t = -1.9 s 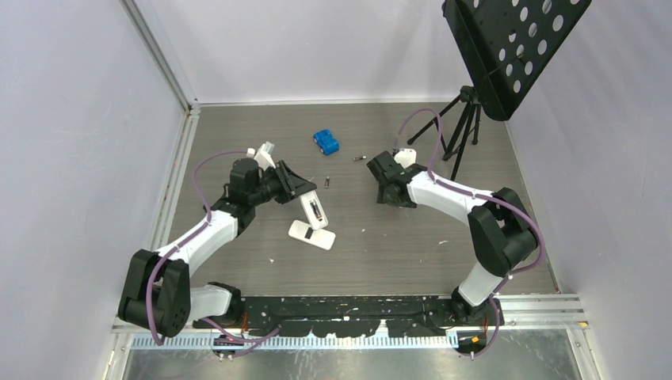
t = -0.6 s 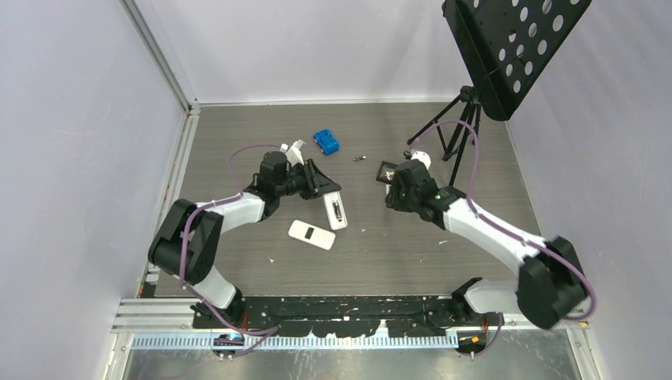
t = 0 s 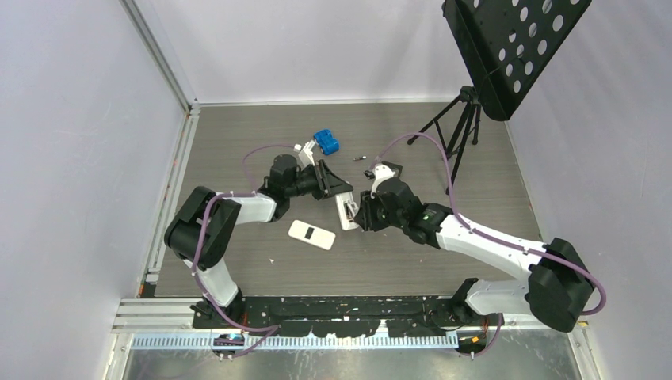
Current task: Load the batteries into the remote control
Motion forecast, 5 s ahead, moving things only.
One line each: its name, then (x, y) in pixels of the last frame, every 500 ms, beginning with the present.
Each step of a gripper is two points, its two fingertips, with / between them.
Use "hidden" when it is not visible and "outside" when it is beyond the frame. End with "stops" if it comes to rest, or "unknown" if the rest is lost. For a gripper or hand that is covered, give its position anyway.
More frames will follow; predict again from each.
white remote control with buttons: (346, 210) (346, 209) (345, 209) (346, 209) (348, 209) (350, 208) (351, 201) (352, 197) (351, 199) (348, 203) (349, 204)
robot's left gripper: (349, 188)/(352, 187) (349, 188)/(352, 186) (349, 188)/(351, 187) (348, 187)/(351, 185) (349, 188)/(351, 186) (351, 188)/(353, 185) (354, 177)/(354, 174) (355, 175)/(354, 171) (354, 176)/(354, 172) (355, 184)/(355, 181) (353, 184)/(353, 181)
robot's right gripper: (356, 219)/(363, 217) (351, 220)/(358, 217) (351, 216)/(357, 214) (348, 215)/(356, 212) (344, 212)/(359, 209) (346, 208)/(371, 209) (351, 204)/(369, 215) (353, 193)/(361, 201) (351, 195)/(360, 202) (345, 207)/(354, 208) (339, 207)/(343, 207)

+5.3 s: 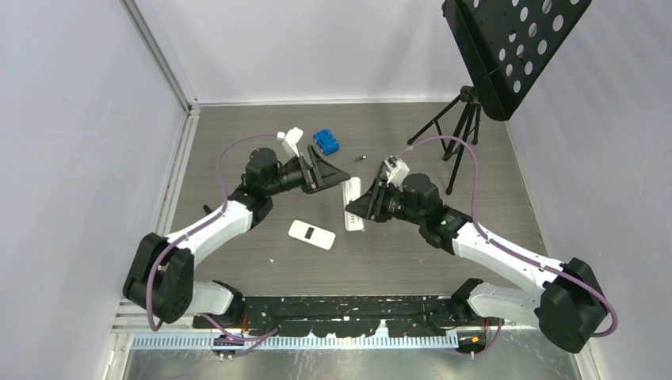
white remote control with buttons: (353, 204) (400, 205) (422, 213) (418, 214) (416, 214) (416, 214) hidden (416, 214) stops
white remote control with black label: (312, 234) (312, 234) (312, 234) (312, 234) (312, 234) (312, 234) (314, 230) (334, 193) (329, 188) (327, 187) (340, 189)
robot's left gripper: (338, 181)/(348, 174) (278, 186)/(300, 173) (270, 191)/(293, 178) (270, 192)/(293, 180) (259, 197)/(284, 183) (241, 201)/(267, 186) (238, 200)/(264, 184) (272, 195)/(291, 188) (314, 197)/(331, 198) (326, 198)/(329, 198) (339, 202)/(341, 203)
robot's right gripper: (348, 207)/(353, 207) (409, 204)/(417, 205) (423, 212)/(430, 211) (411, 217)/(429, 213) (344, 227)/(367, 215) (306, 240)/(323, 221) (305, 231)/(318, 220) (327, 188)/(343, 192) (324, 178)/(337, 189) (323, 174)/(335, 188) (344, 179)/(362, 183)

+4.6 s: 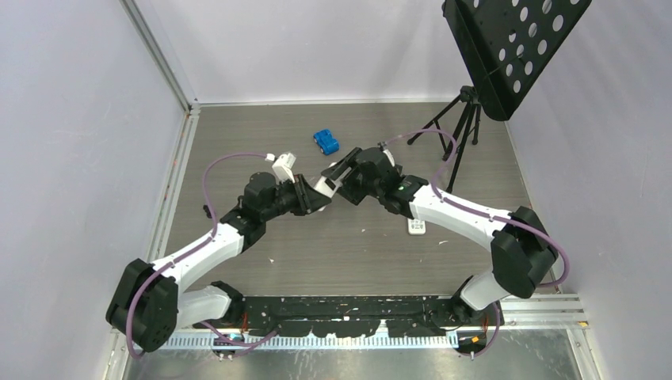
white remote control with black label: (327, 187) (342, 189) (348, 200) (347, 205) (343, 194) (343, 171) (339, 169) (336, 171) (332, 174) (328, 176) (325, 179)
small white battery cover: hidden hidden hidden (365, 200) (363, 191) (363, 172) (359, 171) (355, 175) (350, 179) (347, 183) (344, 185)
robot's left gripper: (326, 199)/(329, 198) (340, 203)/(342, 205) (342, 219)/(342, 221) (341, 222)/(340, 225) (341, 196)/(344, 208) (335, 174)/(339, 176) (341, 167)/(341, 167) (331, 167)/(331, 166) (333, 172)/(333, 171) (328, 174)/(328, 173) (321, 176)/(322, 175)
robot's right gripper: (325, 172)/(338, 188) (343, 185)/(361, 186) (348, 216)/(356, 208) (357, 216)/(360, 209) (352, 191)/(354, 190) (352, 176)/(353, 177) (349, 174)/(349, 175) (351, 174)/(355, 179) (344, 176)/(347, 178) (343, 179)/(347, 181) (345, 183)/(346, 185)

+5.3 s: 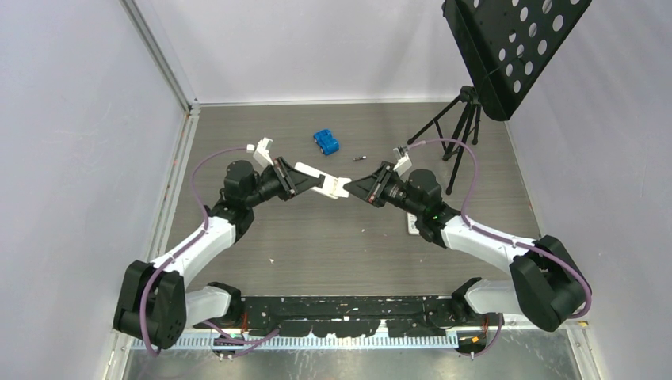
white remote control with black label: (322, 181) (307, 185) (308, 185) (302, 183) (302, 179) (305, 178) (308, 179) (312, 181) (305, 179) (271, 190) (266, 192)
small white battery cover: (342, 187) (348, 206) (353, 217) stops
robot's left gripper: (317, 181)/(318, 179) (307, 186)/(310, 185) (309, 187)/(312, 187) (299, 183)/(302, 183) (289, 180)/(293, 179) (307, 177)/(309, 177) (313, 177)/(315, 177) (317, 184)/(319, 184) (311, 184)/(313, 184) (275, 195)/(280, 194) (272, 197)/(277, 195)
robot's right gripper: (345, 186)/(346, 187) (349, 209)/(351, 210) (354, 212)/(362, 216) (348, 195)/(361, 199) (317, 211)/(329, 209) (325, 188)/(327, 186) (334, 179)/(334, 178) (332, 185)/(332, 184) (329, 187)/(337, 185) (326, 186)/(339, 187) (322, 189)/(338, 188)

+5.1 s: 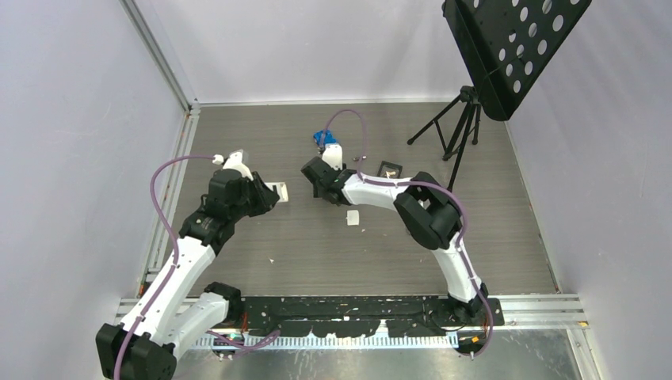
white remote control with black label: (266, 192) (268, 192) (287, 190) (308, 180) (312, 174) (312, 171) (312, 170) (314, 170) stops
robot's left gripper: (272, 197)/(277, 195) (272, 197)/(277, 196) (290, 196)/(294, 195) (312, 184)/(314, 182) (317, 178)/(318, 176) (318, 175)/(318, 173) (319, 174)/(319, 172) (319, 175)/(319, 172) (319, 174)/(318, 172) (318, 172)/(318, 170) (317, 167)/(317, 165)
robot's right gripper: (323, 189)/(338, 188) (331, 182)/(332, 182) (346, 179)/(347, 179) (339, 168)/(339, 168) (332, 170)/(333, 170) (330, 167)/(331, 167) (330, 163)/(332, 163) (326, 167)/(336, 165) (330, 165)/(338, 164) (329, 163)/(336, 162) (334, 157)/(354, 159)

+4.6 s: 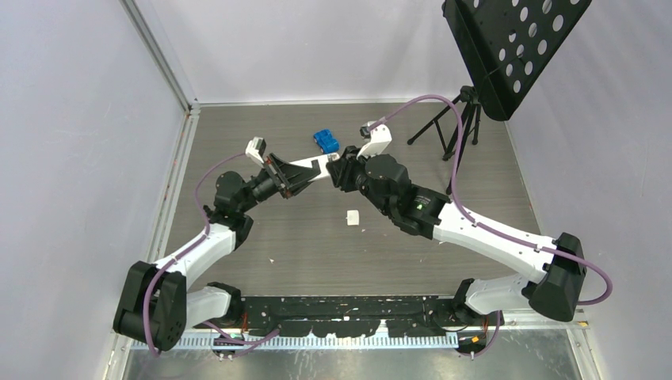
white remote control with black label: (315, 168) (313, 164) (311, 161) (310, 159) (310, 159) (310, 159) (306, 169) (300, 181) (296, 190) stops
small dark battery: (331, 158) (329, 157) (328, 155) (327, 153) hidden hidden hidden hidden (314, 187) stops
robot's left gripper: (318, 172)/(318, 170) (317, 165)/(316, 163) (315, 160)/(314, 158) (316, 163)/(315, 162) (316, 164)/(315, 163) (315, 162)/(314, 160) (311, 171)/(311, 170) (298, 187)/(300, 187) stops
robot's right gripper: (329, 163)/(336, 162) (338, 156)/(358, 160) (334, 154)/(346, 169) (325, 137)/(333, 154) (322, 143)/(328, 152) (322, 140)/(327, 148) (343, 138)/(358, 151) (359, 164)/(377, 169) (358, 162)/(375, 164) (356, 153)/(374, 157) (359, 152)/(373, 153)

